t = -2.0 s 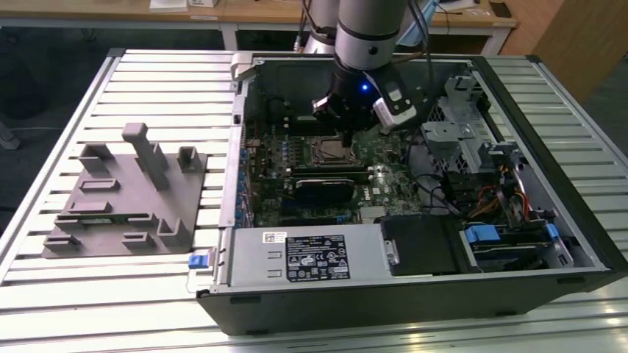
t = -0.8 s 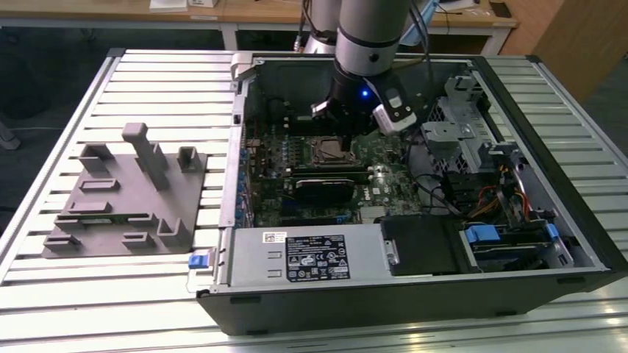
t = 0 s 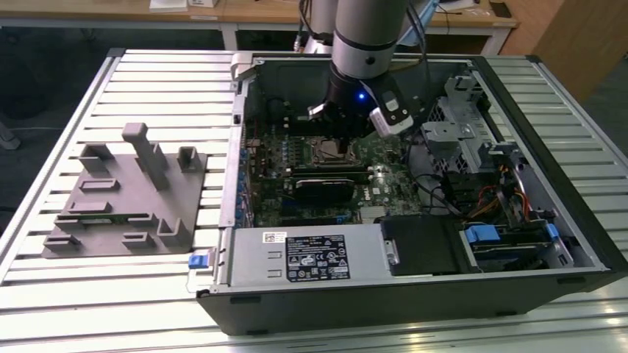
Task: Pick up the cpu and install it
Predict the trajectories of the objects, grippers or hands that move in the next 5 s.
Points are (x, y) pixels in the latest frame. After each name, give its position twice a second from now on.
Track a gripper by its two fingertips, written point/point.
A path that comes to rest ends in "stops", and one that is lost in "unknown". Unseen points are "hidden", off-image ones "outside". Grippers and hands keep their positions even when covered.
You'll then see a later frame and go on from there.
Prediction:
black robot gripper: (339, 153)/(344, 153) (336, 154)/(341, 154) (332, 156)/(337, 156) (328, 158)/(333, 158) (325, 161)/(330, 161) (323, 164)/(328, 164) (323, 165)/(328, 165) (321, 166)/(326, 166) (319, 167)/(324, 167) stops

